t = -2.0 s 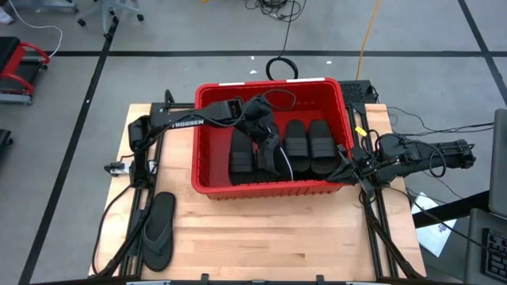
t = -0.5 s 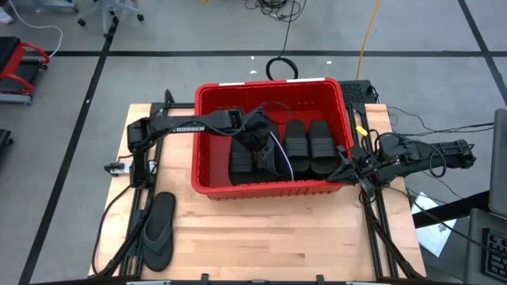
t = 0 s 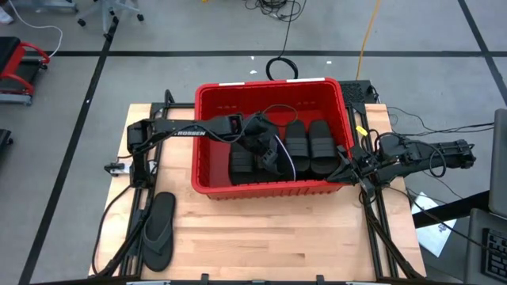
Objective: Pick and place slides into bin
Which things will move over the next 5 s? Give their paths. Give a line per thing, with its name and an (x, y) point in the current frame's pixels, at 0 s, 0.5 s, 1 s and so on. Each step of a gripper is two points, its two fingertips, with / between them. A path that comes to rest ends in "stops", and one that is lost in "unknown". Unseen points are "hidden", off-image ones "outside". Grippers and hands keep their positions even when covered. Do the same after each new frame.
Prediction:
black flip-flop: (281, 152) (272, 150) stops
robot's left gripper: (273, 156)/(278, 161) (270, 159)/(270, 159) (259, 152)/(259, 152) (265, 155)/(265, 155) (267, 158)/(267, 158) (270, 154)/(270, 154) (272, 152)/(272, 156) (274, 146)/(273, 157) (274, 133)/(274, 146) (247, 175)/(247, 175) (248, 210)/(248, 210)

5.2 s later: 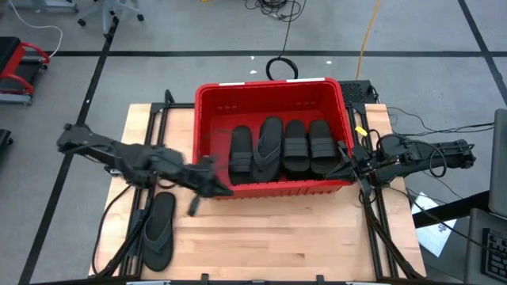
black flip-flop: (159, 232) (159, 232) (159, 232) (159, 232) (159, 232) (159, 232) (159, 232) (160, 233) (165, 235) (173, 237) (170, 189)
robot's left gripper: (233, 195)/(233, 195) (191, 187)/(191, 187) (187, 169)/(187, 169) (187, 170)/(187, 170) (165, 209)/(165, 211) (161, 234)/(160, 239) (161, 229)/(164, 238) (161, 231)/(167, 240) (165, 241)/(166, 244) (164, 258)/(164, 258) (160, 203)/(160, 203)
robot's right gripper: (326, 177)/(326, 177) (324, 173)/(324, 173) (324, 172)/(324, 172) (322, 166)/(322, 166) (321, 154)/(321, 154) stops

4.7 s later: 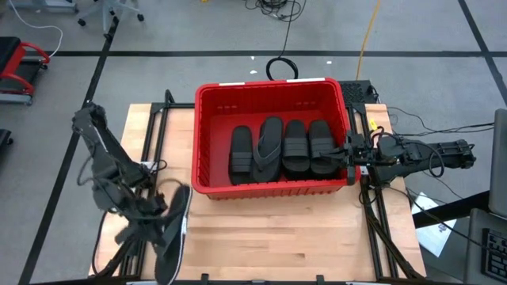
black flip-flop: (173, 237) (167, 158) (165, 141) (184, 136) (217, 127) (233, 128) (236, 138) (238, 144) (239, 148) (240, 150) (244, 151)
robot's left gripper: (164, 248)/(164, 248) (157, 178)/(157, 179) (169, 159)/(169, 159) (188, 150)/(188, 150) (220, 133)/(220, 133) (238, 132)/(238, 132) (239, 146)/(239, 146) (243, 146)/(243, 146) (248, 156)/(248, 156) (249, 157)/(249, 160) (251, 149)/(250, 158)

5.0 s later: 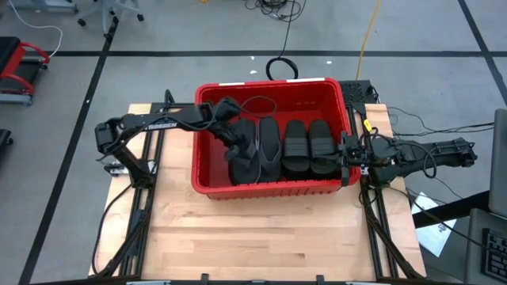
robot's left gripper: (251, 149)/(250, 158) (250, 141)/(249, 152) (245, 153)/(245, 159) (250, 151)/(250, 157) (238, 159)/(238, 159) (238, 162)/(238, 162) (240, 167)/(240, 168) (241, 161)/(238, 169) (230, 151)/(226, 164) (212, 148)/(211, 149) (202, 166)/(202, 167)

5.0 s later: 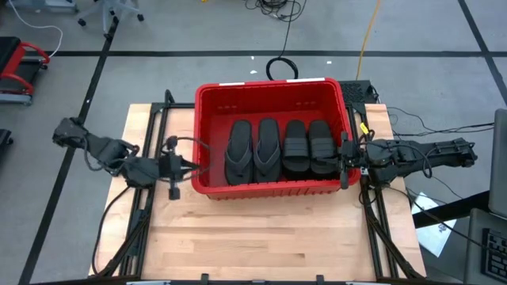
robot's left gripper: (202, 166)/(202, 167) (198, 149)/(198, 149) (185, 153)/(185, 153) (185, 151)/(185, 151) (184, 158)/(184, 158) stops
robot's right gripper: (317, 159)/(317, 159) (319, 157)/(319, 157) (334, 154)/(334, 154) (328, 153)/(328, 153) stops

